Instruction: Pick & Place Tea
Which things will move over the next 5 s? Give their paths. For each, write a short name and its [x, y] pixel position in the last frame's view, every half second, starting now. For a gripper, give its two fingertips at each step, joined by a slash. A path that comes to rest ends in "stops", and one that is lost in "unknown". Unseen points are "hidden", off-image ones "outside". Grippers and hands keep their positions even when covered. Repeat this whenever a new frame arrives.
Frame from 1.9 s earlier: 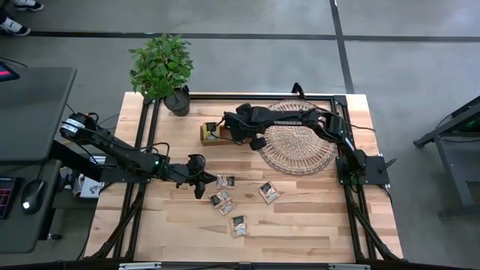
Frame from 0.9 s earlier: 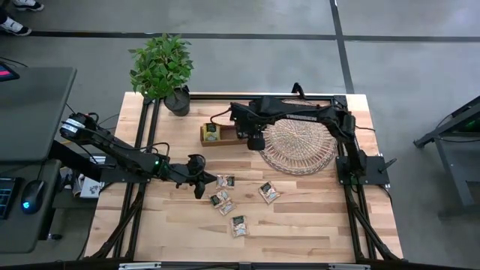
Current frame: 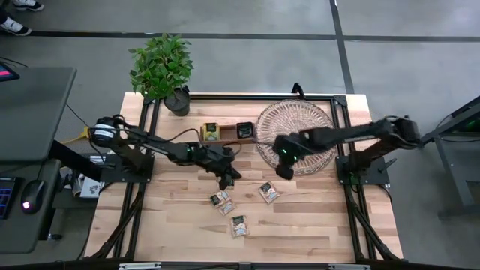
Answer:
robot's left gripper: [241, 177]/[241, 177] [258, 185]/[258, 185] [260, 184]/[260, 184] [259, 183]/[259, 183] [260, 182]/[260, 182] [260, 183]/[260, 183] [260, 186]/[261, 186] [261, 189]/[262, 191] [261, 185]/[265, 188] [261, 191]/[264, 195] [266, 192]/[268, 195]
robot's right gripper: [279, 162]/[279, 162] [276, 183]/[276, 183] [279, 197]/[279, 197] [275, 196]/[275, 196] [275, 196]/[275, 196] [274, 200]/[274, 200] stops

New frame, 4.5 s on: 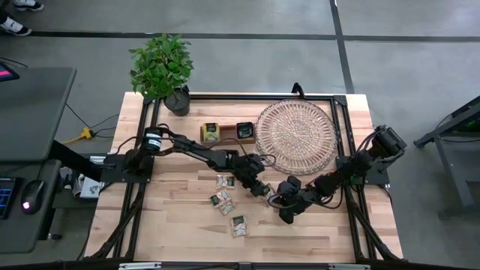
clear tea sachet with dark label: [269, 193] [268, 194] [267, 196] [266, 196] [254, 185] [235, 153] [227, 134] [227, 129] stops
robot's left gripper: [261, 191]/[264, 195] [266, 192]/[268, 195] [265, 195]/[265, 195] [265, 195]/[265, 195] [254, 185]/[254, 185] [234, 155]/[234, 155] [227, 126]/[227, 126] [226, 123]/[226, 123] stops
robot's right gripper: [275, 201]/[275, 201] [274, 201]/[274, 201] [273, 202]/[273, 202] [276, 196]/[277, 193] [281, 187]/[282, 185] stops

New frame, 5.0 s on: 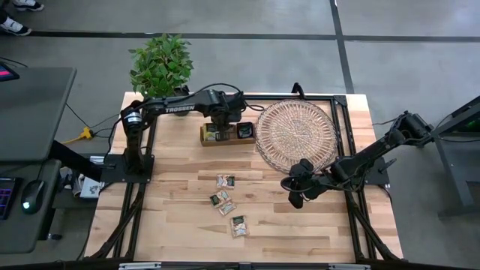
robot's left gripper: [224, 124]/[224, 127] [223, 146]/[223, 146] [216, 175]/[216, 175] [213, 182]/[213, 182] stops
robot's right gripper: [282, 185]/[282, 183] [281, 184]/[282, 183] [275, 180]/[275, 180] [260, 181]/[260, 181] [252, 177]/[252, 176] [243, 172]/[244, 171] [236, 181]/[238, 179] [232, 179]/[237, 177] [227, 182]/[231, 180] stops

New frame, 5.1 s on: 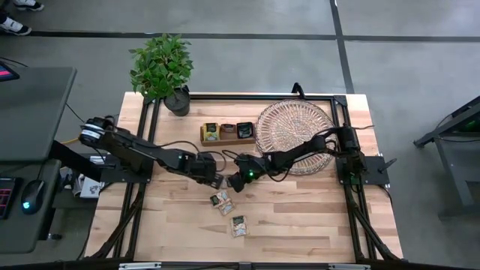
clear tea sachet with dark label: [225, 181] [234, 163] [238, 140] [232, 129] [228, 129] stops
robot's left gripper: [215, 180]/[215, 180] [208, 172]/[208, 172] [204, 182]/[204, 182] [202, 191]/[202, 191] [201, 192]/[201, 192] [201, 192]/[201, 192] [201, 192]/[201, 192] [201, 192]/[201, 192] [201, 192]/[201, 192] [203, 196]/[204, 196] [208, 206]/[208, 206]
robot's right gripper: [230, 182]/[230, 182] [238, 170]/[238, 170] [245, 138]/[245, 138] [234, 128]/[234, 128] [232, 125]/[232, 125] [234, 124]/[234, 124] [234, 124]/[234, 124] [234, 124]/[234, 124] [234, 126]/[234, 122] [243, 139]/[243, 134] [240, 158]/[240, 158]

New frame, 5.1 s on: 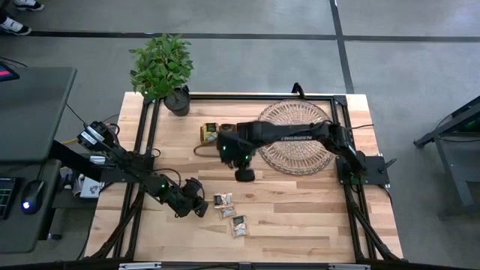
robot's right gripper: [237, 166]/[237, 166] [231, 198]/[231, 198] [233, 204]/[233, 204] [233, 205]/[233, 205] [227, 203]/[227, 203] [228, 199]/[228, 199] [229, 200]/[229, 200] [230, 200]/[230, 200] [228, 201]/[228, 201] stops

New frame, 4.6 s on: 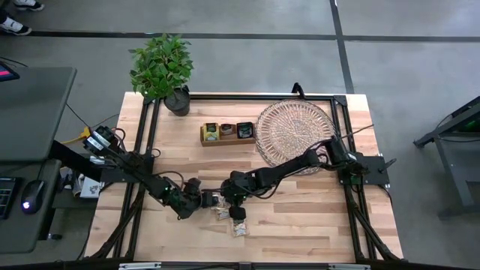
clear tea sachet with green label: [221, 200] [220, 199] [220, 197] [224, 181] [226, 155] [227, 137] [228, 132] stops
robot's left gripper: [212, 203]/[216, 203] [215, 201]/[216, 200] [216, 199]/[216, 199] [222, 184]/[222, 184] [223, 154]/[223, 154] [224, 131]/[224, 131] [225, 129]/[225, 129] [228, 127]/[228, 129] [222, 130]/[223, 135] [219, 153]/[219, 154] [225, 203]/[225, 203]
robot's right gripper: [227, 201]/[227, 201] [225, 201]/[225, 201] [227, 195]/[227, 195] [255, 179]/[255, 179] [266, 190]/[266, 190] [268, 185]/[268, 185] [267, 183]/[267, 183] [267, 183]/[267, 183] [267, 183]/[267, 183] [267, 188]/[267, 188] [265, 190]/[265, 190]

